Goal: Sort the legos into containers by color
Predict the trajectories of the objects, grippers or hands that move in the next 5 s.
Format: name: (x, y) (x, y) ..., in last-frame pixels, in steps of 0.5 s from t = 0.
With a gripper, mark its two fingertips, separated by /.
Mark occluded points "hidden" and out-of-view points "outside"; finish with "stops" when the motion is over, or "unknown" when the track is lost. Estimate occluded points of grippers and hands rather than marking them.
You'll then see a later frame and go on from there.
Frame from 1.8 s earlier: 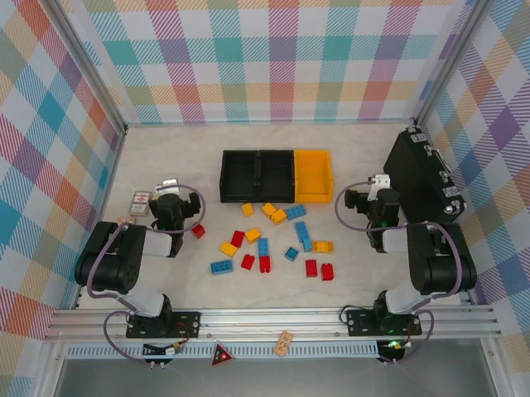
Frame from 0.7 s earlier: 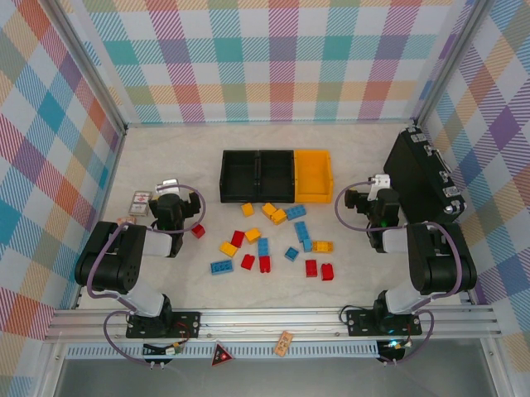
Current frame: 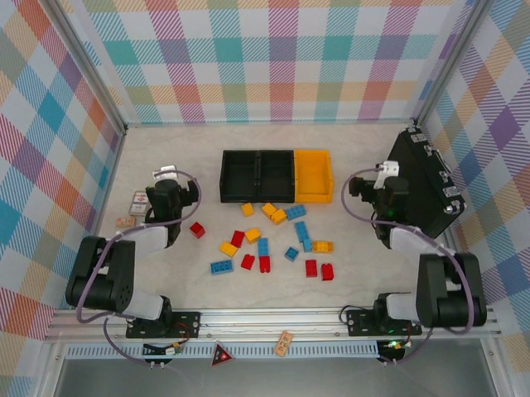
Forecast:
long blue lego brick: (301, 231) (301, 231) (301, 231) (301, 231) (301, 232) (300, 214) (312, 186) (311, 180) (310, 182) stops
robot's left gripper: (160, 186)/(189, 181) (179, 180)/(198, 168) (220, 219)/(236, 214) (226, 233)/(243, 229) (226, 235)/(243, 231) (227, 235)/(245, 231) (234, 229)/(251, 225) (236, 230)/(253, 227) stops
robot's right gripper: (358, 176)/(386, 178) (354, 170)/(370, 178) (315, 217)/(330, 219) (295, 227)/(310, 226) (294, 231)/(302, 229) (296, 219)/(304, 218) (307, 181)/(315, 181) (308, 177)/(315, 177) (306, 176)/(314, 177) (304, 176)/(317, 177) (315, 182)/(331, 184)

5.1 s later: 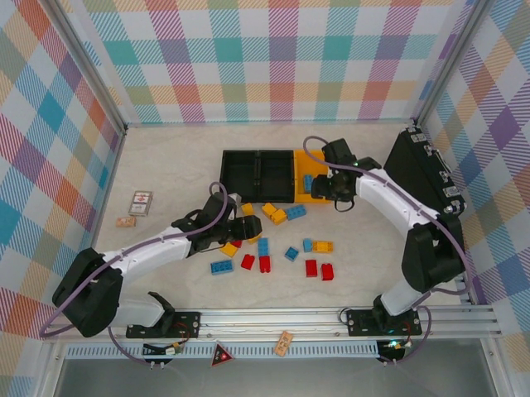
small blue lego brick: (307, 246) (307, 246) (307, 246) (303, 243) (300, 241) (298, 240) stops
robot's left gripper: (241, 230)/(259, 227) (248, 233)/(266, 231) (251, 234)/(269, 232) (250, 234)/(268, 232) (250, 235)/(268, 233) (250, 236)/(268, 235) (249, 232)/(266, 230) (238, 224)/(256, 220) (226, 217)/(243, 211) (224, 222)/(241, 215) (223, 224)/(241, 217)
robot's right gripper: (317, 193)/(333, 195) (324, 228)/(343, 230) (315, 247)/(335, 249) (313, 249)/(332, 250) (311, 241)/(331, 241) (312, 240)/(329, 239) (305, 219)/(322, 218) (281, 191)/(298, 189) (270, 185)/(286, 183) stops

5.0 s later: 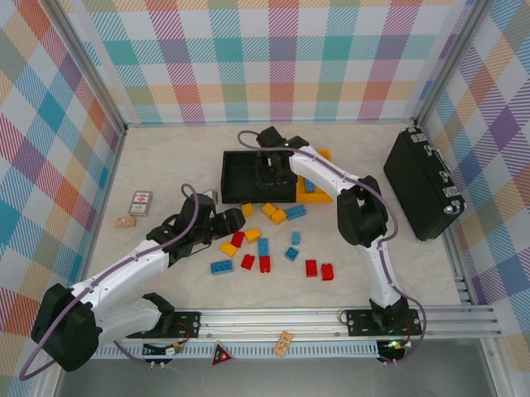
small blue lego brick: (296, 238) (296, 238) (296, 238) (297, 237) (299, 236) (301, 234) (308, 214) (316, 193) (319, 187) (320, 188) hidden
robot's left gripper: (223, 224)/(241, 217) (223, 224)/(240, 217) (228, 229)/(245, 223) (235, 231)/(251, 226) (236, 232)/(253, 227) (237, 233)/(254, 228) (246, 230)/(263, 226) stops
robot's right gripper: (266, 184)/(285, 180) (266, 183)/(285, 180) (282, 201)/(300, 198) (292, 229)/(309, 227) (291, 236)/(303, 236) (299, 231)/(304, 231) (309, 191)/(314, 191) (311, 182)/(317, 182) (315, 181)/(324, 180) (312, 181)/(324, 180) (313, 198)/(327, 198)

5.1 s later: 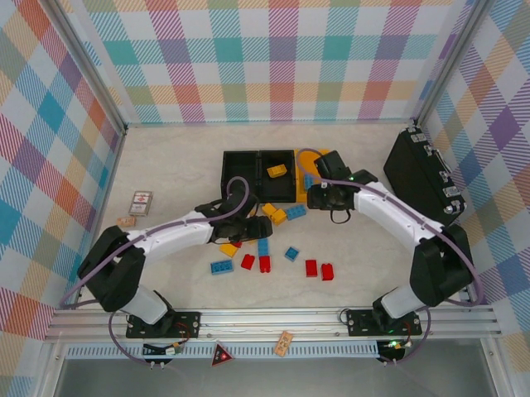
small yellow lego brick: (253, 235) hidden (254, 235) (256, 234) (256, 234) hidden (265, 191) (279, 183) (276, 182) stops
red lego brick: (238, 239) (238, 239) (244, 232) stops
robot's left gripper: (247, 234)/(267, 230) (241, 239)/(262, 234) (249, 232)/(266, 228) (252, 232)/(265, 231) (253, 230)/(263, 230) (251, 219)/(261, 219) (258, 186)/(268, 185) (271, 178)/(282, 177) (270, 176)/(288, 175) (249, 185)/(268, 183) (237, 204)/(257, 201)
robot's right gripper: (314, 201)/(328, 201) (318, 216)/(332, 217) (320, 220)/(334, 222) (319, 220)/(334, 222) (319, 220)/(334, 222) (317, 223)/(331, 225) (307, 219)/(320, 222) (307, 218)/(320, 220) (308, 219)/(321, 222) (304, 219)/(317, 221) (291, 222)/(302, 224)

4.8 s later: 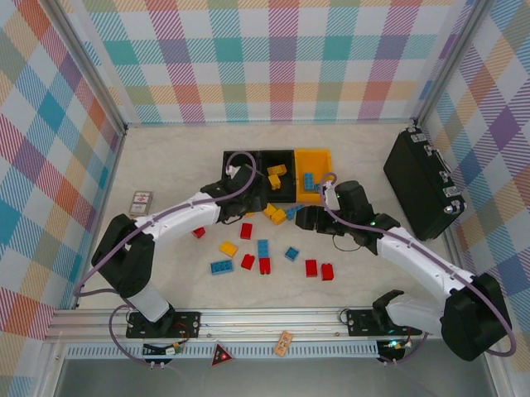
small yellow lego brick: (247, 209) hidden hidden hidden hidden hidden hidden (285, 182) (285, 182) hidden hidden
robot's left gripper: (239, 200)/(258, 198) (236, 205)/(255, 201) (238, 212)/(254, 209) (244, 209)/(253, 208) (258, 189)/(266, 188) (277, 185)/(286, 184) (274, 182)/(288, 180) (270, 185)/(285, 183) (271, 199)/(286, 199) (278, 208)/(294, 211) (279, 216)/(295, 219)
robot's right gripper: (295, 219)/(307, 221) (290, 221)/(302, 223) (291, 222)/(303, 224) (292, 223)/(304, 224) (294, 220)/(306, 222) (303, 217)/(317, 219) (307, 220)/(321, 222) stops

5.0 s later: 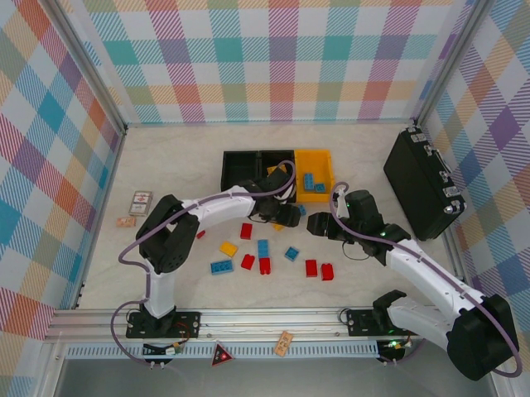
small yellow lego brick: (278, 222) (278, 227) (277, 230) (277, 225) (277, 201) (277, 185) (277, 187) (277, 187) hidden hidden (277, 185)
robot's left gripper: (279, 217)/(295, 221) (276, 218)/(292, 224) (274, 224)/(287, 230) (275, 222)/(283, 225) (271, 189)/(279, 191) (274, 176)/(282, 177) (270, 178)/(284, 180) (257, 189)/(275, 190) (254, 206)/(277, 202) (259, 211)/(280, 206) (261, 212)/(276, 209)

